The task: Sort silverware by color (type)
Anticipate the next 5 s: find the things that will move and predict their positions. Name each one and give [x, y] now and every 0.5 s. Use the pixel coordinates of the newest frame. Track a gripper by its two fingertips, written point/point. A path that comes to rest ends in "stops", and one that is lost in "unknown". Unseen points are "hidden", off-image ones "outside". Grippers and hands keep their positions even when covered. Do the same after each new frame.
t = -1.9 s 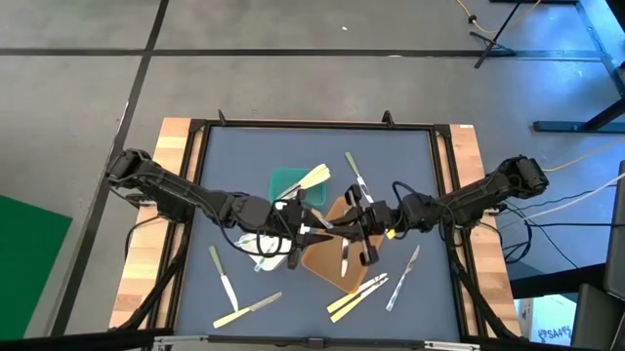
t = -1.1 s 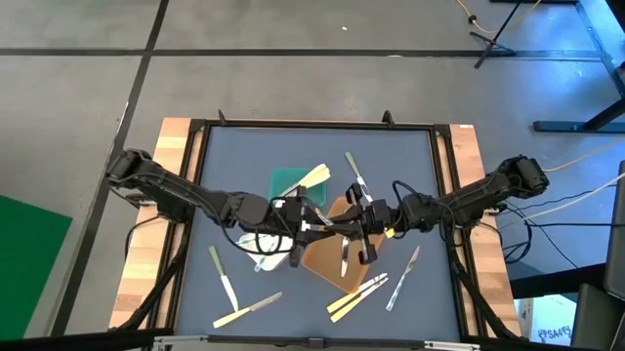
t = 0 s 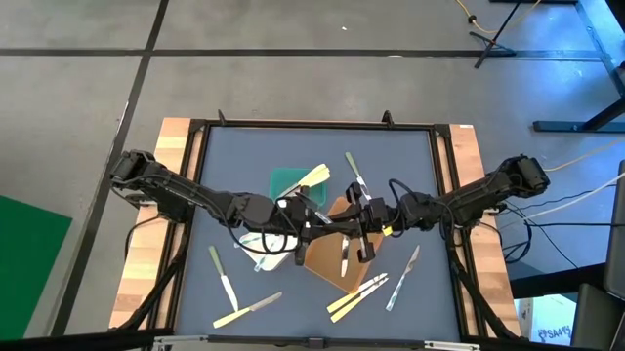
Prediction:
blue patterned knife: [322, 217] [325, 216] [325, 215] [316, 213] [289, 210] [275, 219] [262, 229] [262, 237] [266, 245] [270, 242] [272, 240]
robot's left gripper: [339, 223]/[339, 226] [339, 223]/[339, 226] [339, 223]/[339, 225] [331, 219]/[331, 222] [301, 218]/[301, 221] [265, 224]/[265, 226] [246, 250]/[246, 252] [237, 274]/[238, 276] [234, 278]/[235, 280] [244, 268]/[245, 269] [243, 275]/[245, 276]
robot's right gripper: [323, 225]/[323, 225] [324, 230]/[322, 222] [329, 231]/[327, 220] [332, 230]/[330, 219] [347, 225]/[345, 214] stops

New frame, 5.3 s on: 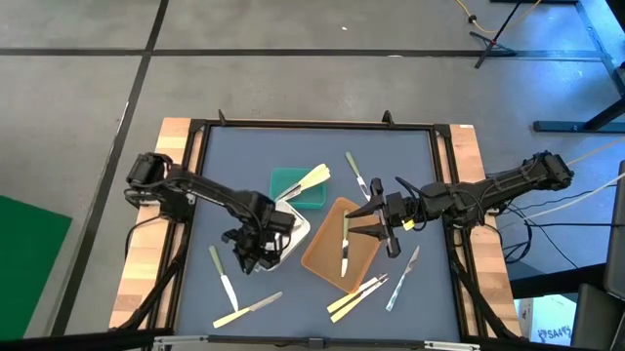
robot's left gripper: [247, 272]/[249, 274] [248, 268]/[253, 271] [247, 267]/[252, 270] [245, 261]/[250, 265] [236, 274]/[241, 278] [229, 307]/[233, 313] [227, 313]/[230, 320] [230, 314]/[232, 320] stops

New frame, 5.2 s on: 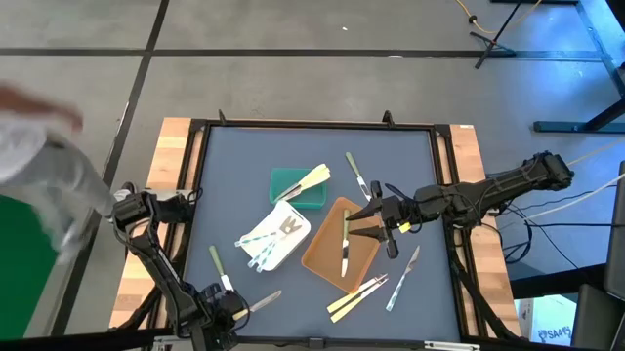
yellow-handled knife: [248, 310] [248, 309] [256, 311] [272, 319] [313, 318] [327, 309] [347, 277] [352, 252] [355, 236] stops
robot's left gripper: [233, 314]/[234, 318] [234, 315]/[235, 319] [243, 318]/[245, 322] [258, 325]/[259, 329] [283, 332]/[283, 336] [313, 319]/[314, 321] [333, 288]/[334, 289] [342, 258]/[344, 259] [347, 243]/[348, 243] stops
robot's right gripper: [349, 231]/[346, 221] [348, 231]/[346, 221] [348, 231]/[346, 221] [349, 231]/[346, 221] [351, 238]/[347, 227] [357, 256]/[351, 245] [367, 271]/[360, 262] [358, 256]/[354, 246] [352, 245]/[349, 236] [350, 238]/[348, 230] [350, 236]/[348, 231]

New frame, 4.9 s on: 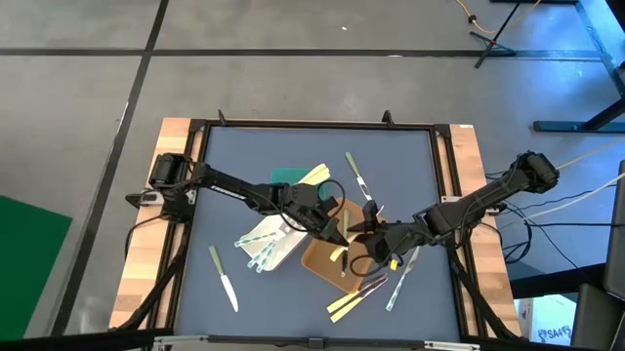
yellow-handled knife: [356, 233] [357, 235] [356, 235] [354, 236] [350, 225] [344, 205] [341, 198] [340, 194] stops
robot's left gripper: [346, 244]/[348, 245] [346, 245]/[347, 245] [347, 243]/[349, 244] [347, 218]/[347, 221] [331, 170]/[331, 177] [328, 174]/[326, 184] [333, 180]/[331, 190] stops
robot's right gripper: [350, 237]/[348, 231] [350, 235]/[350, 234] [349, 236]/[349, 235] [350, 238]/[350, 238] [342, 229]/[342, 229] [335, 199]/[335, 199] [334, 195]/[334, 195] stops

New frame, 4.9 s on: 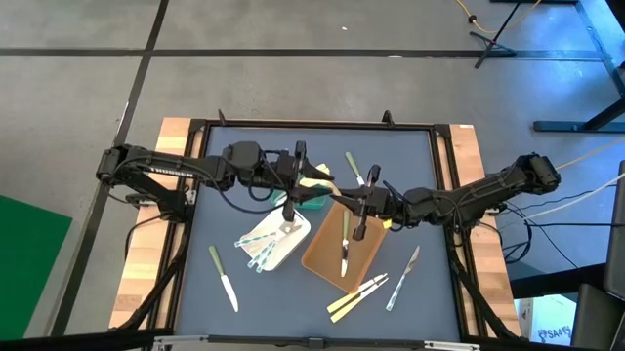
yellow-handled knife: [338, 193] [338, 193] [337, 191] [320, 177] [303, 169] [291, 168] [291, 181] stops
robot's left gripper: [334, 179]/[332, 190] [333, 182]/[333, 186] [334, 180]/[333, 184] [329, 168]/[329, 171] [308, 150]/[309, 152] [299, 156]/[300, 158] [306, 165]/[307, 168] [306, 165]/[308, 169] [306, 162]/[310, 171] stops
robot's right gripper: [332, 193]/[332, 193] [332, 193]/[332, 193] [331, 196]/[332, 191] [344, 193]/[350, 177] [354, 195]/[360, 180] [354, 195]/[360, 180] [354, 195]/[360, 180] [355, 196]/[360, 181] [355, 196]/[360, 181] [355, 178]/[362, 166] [358, 151]/[368, 141]

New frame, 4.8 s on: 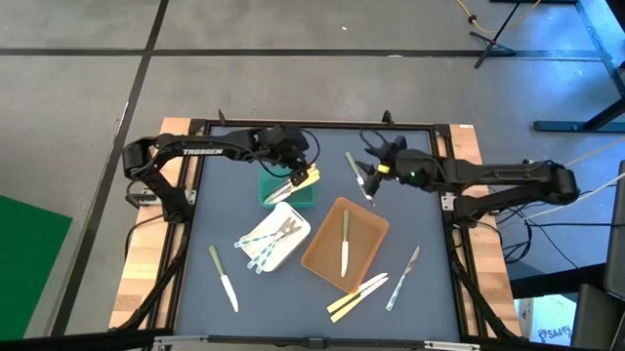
robot's right gripper: [357, 161]/[365, 151] [357, 147]/[367, 139] [355, 164]/[364, 157] [357, 167]/[366, 162] [355, 173]/[365, 168] [354, 178]/[363, 172] [355, 176]/[362, 172] [358, 177]/[362, 175] [360, 176]/[361, 176] [359, 175]/[359, 175] [351, 168]/[352, 168]

